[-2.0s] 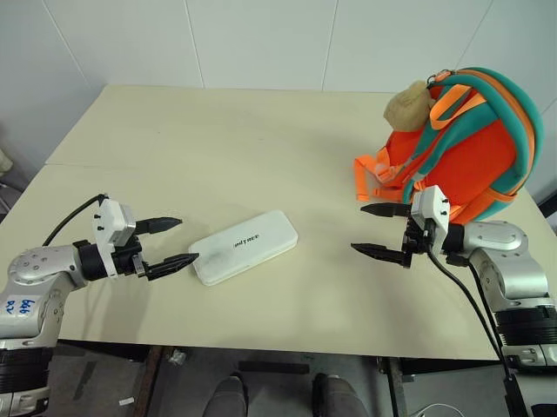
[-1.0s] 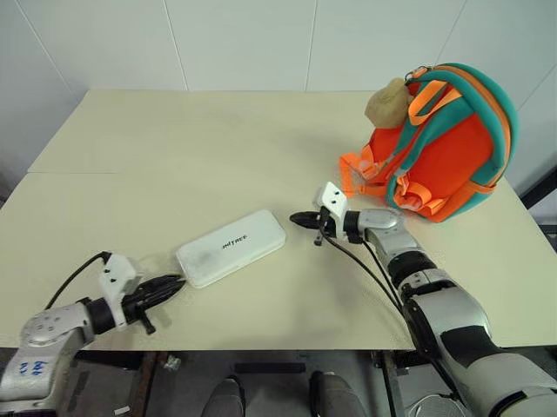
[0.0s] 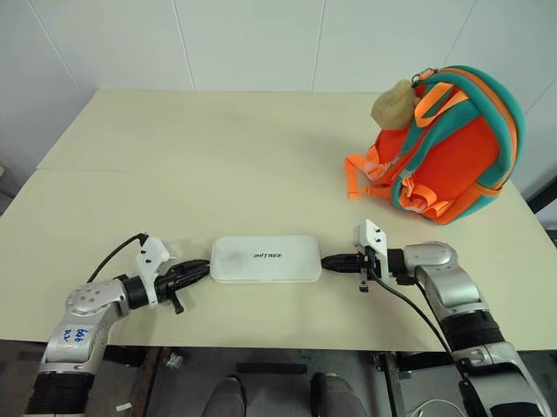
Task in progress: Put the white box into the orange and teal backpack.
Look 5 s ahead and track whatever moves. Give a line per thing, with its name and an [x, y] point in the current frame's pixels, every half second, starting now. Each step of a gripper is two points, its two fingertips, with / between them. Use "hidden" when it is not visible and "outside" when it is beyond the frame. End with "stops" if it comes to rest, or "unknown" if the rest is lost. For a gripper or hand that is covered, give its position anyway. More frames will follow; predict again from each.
white plastic box: [265, 259] [279, 259] [282, 259] [281, 259] [275, 261] [271, 258] [269, 257] [281, 257] [255, 231] [238, 220] [223, 216]
orange and teal backpack: [449, 146] [447, 146] [447, 146] [447, 146] [447, 146] [455, 149] [460, 151] [460, 151] [453, 146] [438, 143] [417, 140]
beige plush zipper charm: [395, 107] [393, 107] [393, 107] [393, 107] [393, 107] [401, 109] [406, 110] [406, 110] [398, 107] [380, 108] [354, 112]
left gripper: [211, 268]/[210, 262] [223, 269]/[217, 257] [222, 264]/[208, 250] [225, 254]/[210, 254] [239, 255]/[223, 267] [246, 251]/[229, 265] [254, 250]/[239, 263] [262, 259]/[250, 265] [241, 241]/[231, 247] [227, 234]/[217, 240] [214, 231]/[206, 237]
right gripper: [320, 264]/[321, 260] [338, 265]/[340, 256] [348, 271]/[352, 249] [339, 278]/[343, 249] [321, 281]/[327, 251] [317, 283]/[323, 251] [317, 281]/[324, 249] [337, 272]/[349, 242] [391, 193]/[419, 177] [374, 164]/[400, 159] [339, 155]/[355, 160]

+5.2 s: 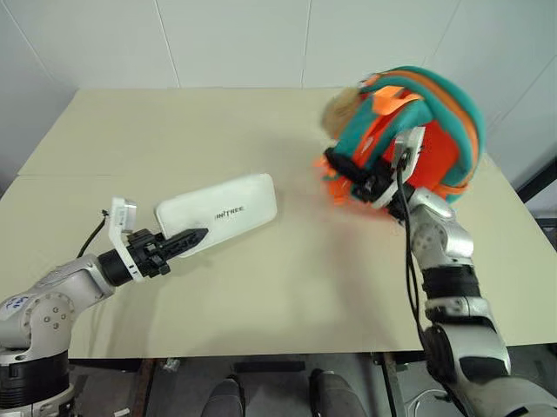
white plastic box: [218, 215] [190, 210] [203, 188] [235, 185] hidden hidden hidden hidden hidden hidden hidden
orange and teal backpack: [409, 139] [352, 169] [349, 188] [354, 194] [356, 194] [354, 194] [351, 193] [348, 190] stops
beige plush zipper charm: [344, 114] [298, 169] [299, 196] [297, 201] [283, 198] [272, 194] [266, 185] [259, 168] [263, 167] [271, 157] [275, 151]
left gripper: [209, 229]/[201, 236] [181, 228]/[175, 235] [192, 210]/[183, 212] [216, 206]/[207, 197] [266, 201]/[260, 185] [289, 197]/[285, 169] [268, 207]/[264, 165] [244, 208]/[240, 177] [253, 184]/[252, 177] [279, 184]/[278, 178] [287, 194]/[285, 181]
right gripper: [326, 151]/[337, 161] [326, 211]/[330, 207] [337, 245]/[335, 239] [332, 255]/[330, 248] [324, 254]/[323, 247] [319, 254]/[318, 246] [317, 251]/[316, 243] [316, 246]/[315, 238] stops

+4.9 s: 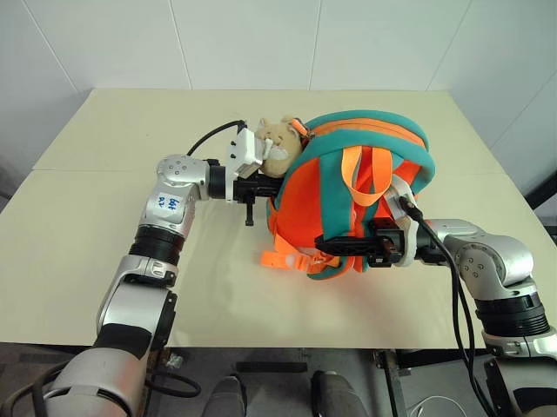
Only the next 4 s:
beige plush zipper charm: [278, 147] [265, 168] [264, 168] [269, 169] [230, 165] [240, 205] [250, 222] [251, 221] [246, 219]
left gripper: [298, 189]/[297, 182] [242, 215]/[238, 177] [265, 186]/[256, 143] [278, 186]/[270, 160] [235, 175]/[228, 152] [243, 210]/[235, 190] [247, 232]/[240, 208] [215, 248]/[208, 209] [202, 256]/[189, 221]
right gripper: [315, 247]/[315, 239] [315, 247]/[315, 239] [313, 247]/[313, 240] [312, 248]/[312, 242] [311, 248]/[311, 241] [311, 249]/[311, 242] [315, 248]/[320, 236] [346, 251]/[365, 219] [388, 252]/[398, 218]

